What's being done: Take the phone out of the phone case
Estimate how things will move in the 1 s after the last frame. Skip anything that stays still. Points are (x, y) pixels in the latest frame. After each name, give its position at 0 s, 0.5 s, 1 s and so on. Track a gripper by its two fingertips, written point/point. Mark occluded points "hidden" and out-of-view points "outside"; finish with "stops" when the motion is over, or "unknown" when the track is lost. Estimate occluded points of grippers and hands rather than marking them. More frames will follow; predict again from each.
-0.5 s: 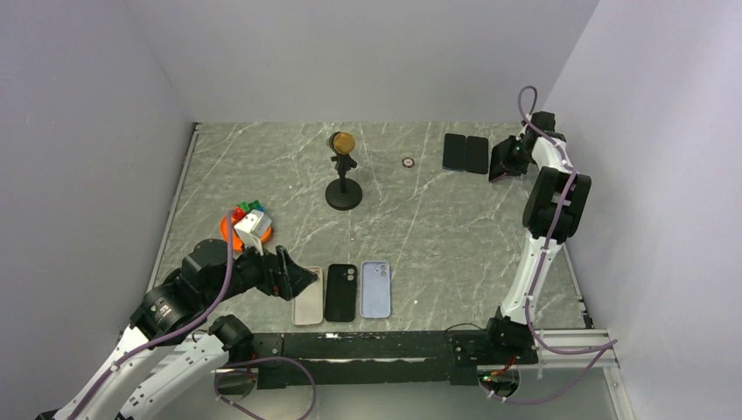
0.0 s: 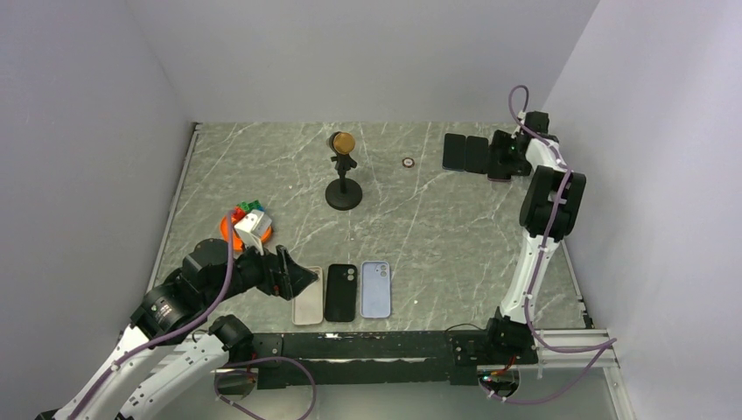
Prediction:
robot's left gripper: (291, 262)/(317, 273) (277, 253)/(306, 257) (260, 246)/(290, 246)
robot's right gripper: (484, 166)/(508, 174) (484, 178)/(515, 185) (463, 212)/(497, 222)

